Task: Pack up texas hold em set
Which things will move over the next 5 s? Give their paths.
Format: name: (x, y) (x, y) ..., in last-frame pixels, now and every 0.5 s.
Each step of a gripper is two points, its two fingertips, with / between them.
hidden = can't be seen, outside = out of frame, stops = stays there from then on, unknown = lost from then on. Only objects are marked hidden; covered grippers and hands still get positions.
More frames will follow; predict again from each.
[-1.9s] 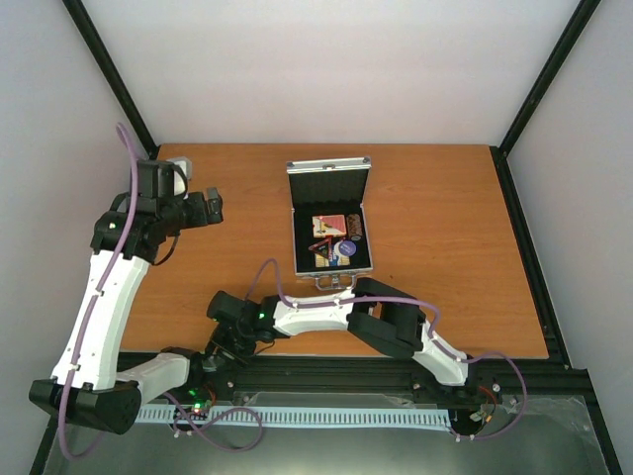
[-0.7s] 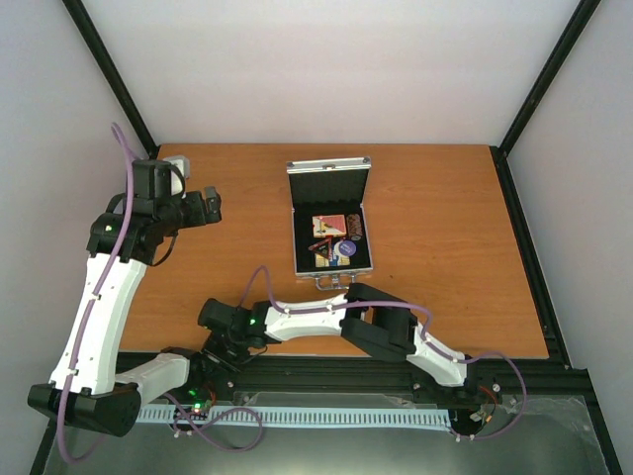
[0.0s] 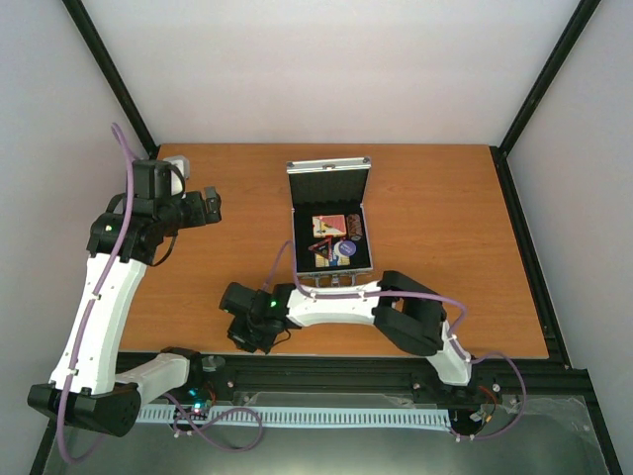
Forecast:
robot's right gripper: (238, 346)/(239, 346) (210, 350)/(235, 361) (200, 358)/(224, 369) (203, 363)/(221, 373) (203, 366)/(211, 372) (217, 364)/(217, 365) (211, 359)/(223, 366) (190, 358)/(202, 364) (192, 361)/(205, 368) (191, 363)/(196, 366) (228, 354)/(228, 354)

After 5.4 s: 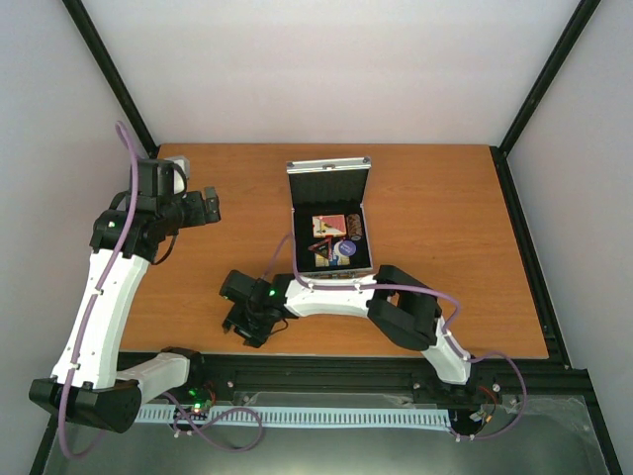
robot's left gripper: (177, 205)/(218, 199) (169, 205)/(211, 200) (171, 205)/(213, 201) (172, 204)/(214, 198) (172, 204)/(213, 197) (171, 202)/(213, 195) (172, 197)/(214, 190) (178, 201)/(219, 194) (180, 230)/(216, 220) (180, 295)/(205, 275) (189, 339)/(202, 314)
robot's right gripper: (226, 332)/(243, 343) (198, 343)/(225, 360) (186, 338)/(212, 354) (178, 352)/(211, 365) (179, 357)/(207, 365) (189, 366)/(193, 367) (227, 355)/(227, 355) (243, 299)/(277, 305) (255, 268)/(295, 272) (286, 233)/(328, 236) (308, 233)/(349, 235)

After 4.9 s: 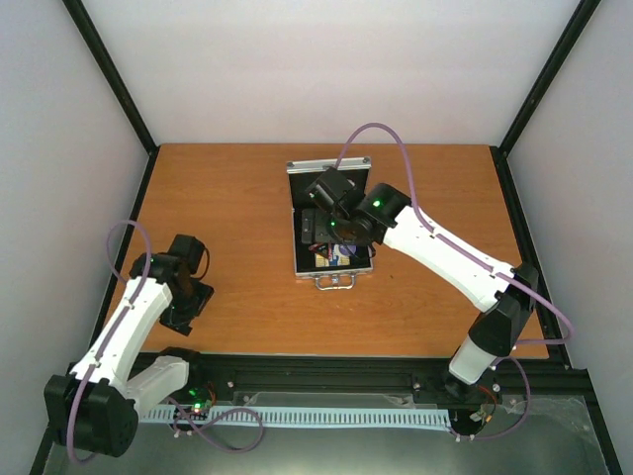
robot's left gripper: (188, 328)/(203, 304) (183, 343)/(193, 316) (178, 345)/(184, 318) (165, 352)/(169, 324) (169, 360)/(173, 332) (168, 362)/(171, 332) (172, 361)/(174, 330) (162, 355)/(165, 324) (161, 364)/(162, 333) stops
robot's right gripper: (307, 231)/(348, 233) (308, 240)/(349, 240) (305, 249)/(346, 248) (298, 254)/(338, 249) stops

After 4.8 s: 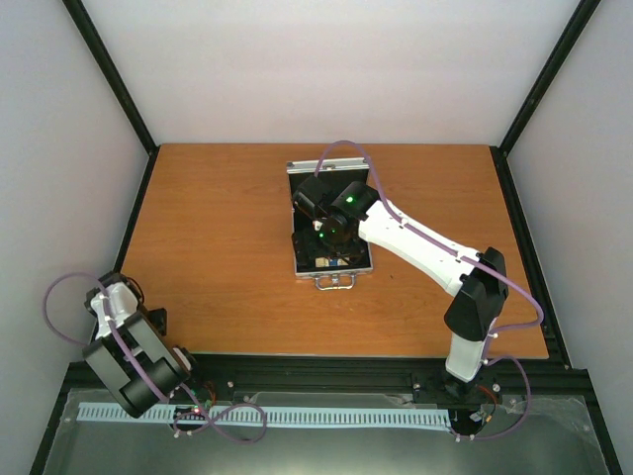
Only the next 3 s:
robot's left gripper: (165, 363)/(165, 335) (164, 355)/(165, 329) (149, 337)/(154, 306) (149, 252)/(173, 226) (198, 221)/(234, 208) (208, 234)/(244, 227) (214, 233)/(250, 227)
robot's right gripper: (300, 259)/(339, 254) (300, 259)/(339, 255) (299, 259)/(339, 255) (300, 249)/(339, 242) (324, 240)/(362, 232) (374, 224)/(413, 225) (376, 212)/(416, 214)

